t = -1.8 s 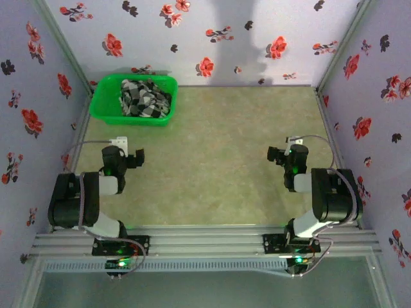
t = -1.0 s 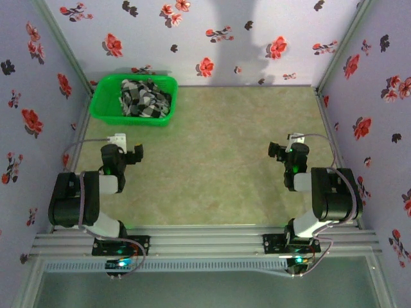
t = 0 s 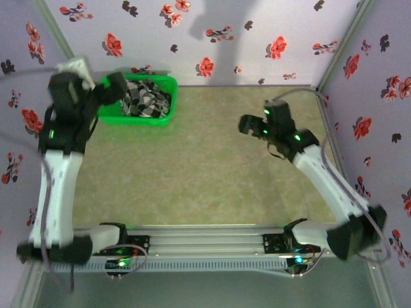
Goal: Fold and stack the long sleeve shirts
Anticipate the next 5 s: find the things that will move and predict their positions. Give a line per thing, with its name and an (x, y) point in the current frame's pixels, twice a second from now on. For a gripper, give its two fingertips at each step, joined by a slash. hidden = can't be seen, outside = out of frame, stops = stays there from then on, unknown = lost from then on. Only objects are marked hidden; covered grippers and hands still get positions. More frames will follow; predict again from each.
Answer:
black and white checkered shirt: (145, 99) (145, 99) (145, 99) (182, 125) (219, 150) (228, 159) (229, 160) (228, 160) (228, 155) stops
robot's left gripper: (91, 85)/(119, 77) (132, 108)/(153, 104) (145, 112)/(151, 111) (143, 42)/(143, 42) (223, 86)/(224, 87) (187, 114)/(208, 112) (203, 192)/(221, 193) (218, 200)/(231, 200) (216, 197)/(216, 197) (205, 181)/(221, 183) (215, 206)/(230, 210)
robot's right gripper: (245, 122)/(268, 128) (216, 124)/(239, 129) (218, 130)/(241, 134) (231, 126)/(253, 133) (267, 125)/(284, 139) (274, 150)/(294, 164) (255, 190)/(275, 198) (265, 179)/(271, 183) (274, 145)/(274, 145) (278, 129)/(279, 130) (277, 132)/(278, 132)

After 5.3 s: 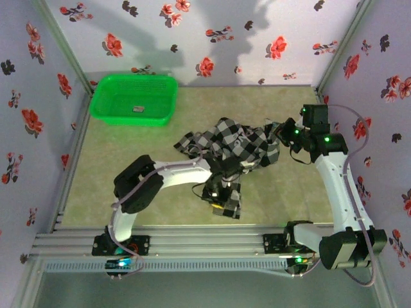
black and white checkered shirt: (229, 154) (229, 153) (230, 157) (231, 157) (231, 155) (230, 149) (218, 137) (201, 128) (214, 137) (228, 146) (237, 152)
robot's left gripper: (220, 206)/(221, 206) (177, 84)/(182, 84) (202, 191)/(222, 197) (210, 205)/(229, 213) (216, 203)/(217, 203) (212, 158)/(213, 158) (157, 53)/(158, 53) (126, 6)/(126, 7) (194, 47)/(211, 48) (176, 137)/(201, 139) (208, 203)/(230, 201)
robot's right gripper: (276, 132)/(277, 133) (277, 115)/(278, 117) (276, 122)/(278, 125) (273, 131)/(274, 133) (276, 160)/(289, 172) (274, 158)/(276, 160) (275, 104)/(276, 104) (266, 82)/(266, 83) (283, 98)/(286, 107) (285, 136)/(302, 154) (265, 181)/(279, 194)

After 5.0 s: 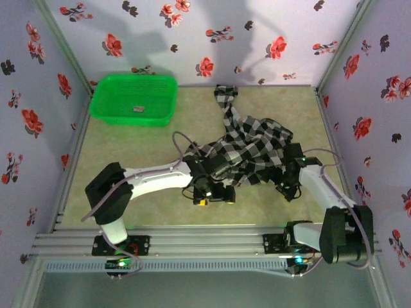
black and white checkered shirt: (238, 152) (236, 153) (223, 146) (223, 149) stops
robot's left gripper: (208, 203)/(230, 201) (216, 192)/(229, 189) (179, 156)/(179, 156) (161, 142)/(161, 142) (168, 142)/(168, 142) (169, 151)/(169, 151) (168, 172)/(168, 172) (160, 188)/(172, 188) (160, 211)/(177, 204) (169, 190)/(177, 184) (164, 151)/(164, 151)
robot's right gripper: (265, 182)/(280, 195) (267, 177)/(273, 183) (274, 153)/(275, 153) (271, 144)/(273, 145) (248, 135)/(264, 144) (198, 174)/(212, 182) (208, 178)/(210, 179) (231, 181)/(231, 181) (220, 187)/(229, 189) (214, 184)/(225, 188) (196, 170)/(207, 176)

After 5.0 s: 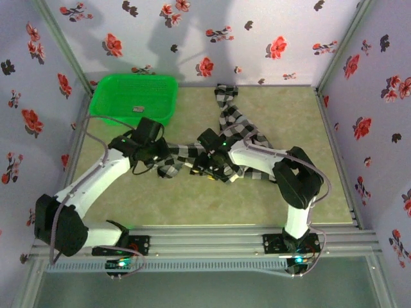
black and white checkered shirt: (225, 151) (223, 149) (223, 148) (215, 145) (196, 149) (213, 135) (230, 121) (234, 116) (230, 116) (226, 117) (218, 134)
robot's left gripper: (165, 154)/(165, 154) (163, 143)/(164, 143) (163, 143)/(164, 143) (154, 141)/(155, 140) (152, 118)/(153, 118) (146, 105)/(147, 105) (129, 81)/(130, 81) (172, 94)/(172, 94) (176, 31)/(177, 31) (162, 119)/(164, 119) (129, 180)/(151, 167)
robot's right gripper: (197, 171)/(208, 176) (195, 167)/(206, 172) (206, 165)/(207, 166) (221, 149)/(221, 150) (241, 141)/(242, 141) (260, 127)/(260, 127) (355, 14)/(355, 15) (328, 33)/(328, 33) outside (309, 85)/(309, 86) (283, 175)/(291, 195)

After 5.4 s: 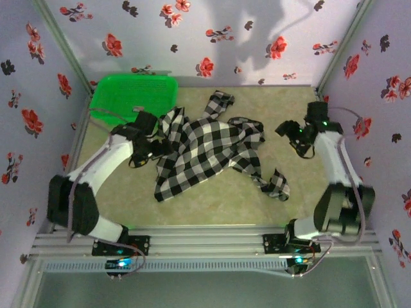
black and white checkered shirt: (211, 148) (211, 148) (220, 153) (229, 157) (231, 158) (226, 165) (218, 170) (223, 167) (230, 162) (232, 157) (233, 152)
green plastic basket: (134, 99) (134, 99) (134, 99) (134, 99) (134, 99) (134, 99) (134, 99) (134, 99) (132, 99) (129, 97) (125, 96)
robot's left gripper: (147, 162)/(168, 153) (154, 151)/(170, 146) (162, 155)/(163, 154) (169, 156)/(174, 155) (190, 148)/(204, 144) (169, 188)/(180, 183) (145, 199)/(161, 192) (163, 160)/(178, 153) (175, 146)/(189, 140) (172, 129)/(187, 121) (209, 152)/(223, 145)
robot's right gripper: (279, 134)/(292, 147) (261, 137)/(267, 142) (282, 138)/(282, 139) (306, 170)/(311, 176) (319, 130)/(333, 146) (299, 147)/(312, 160) (276, 151)/(290, 161) (288, 148)/(293, 151) (297, 127)/(304, 138) (280, 130)/(296, 143) (267, 203)/(280, 212)

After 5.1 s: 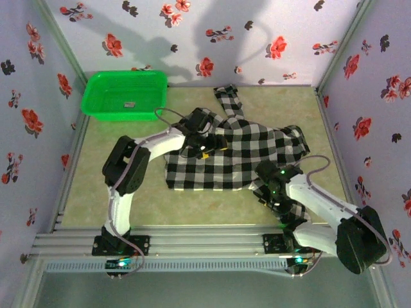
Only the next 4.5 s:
black and white checkered shirt: (234, 151) (229, 148) (219, 143) (218, 144) (218, 144) (218, 144) (218, 144) (218, 144) (220, 147) (224, 148)
robot's left gripper: (211, 154)/(225, 148) (198, 140)/(211, 133) (194, 135)/(206, 127) (193, 122)/(205, 113) (160, 120)/(176, 111) (145, 160)/(159, 154) (145, 165)/(157, 160) (148, 168)/(155, 165) (149, 167)/(149, 167) (152, 157)/(152, 157)
robot's right gripper: (268, 204)/(280, 213) (276, 204)/(287, 213) (269, 207)/(271, 208) (264, 216)/(264, 216) (250, 199)/(263, 207) (249, 188)/(255, 192) (248, 192)/(253, 195) (253, 192)/(254, 193) (271, 196)/(271, 197) (277, 197)/(277, 197)

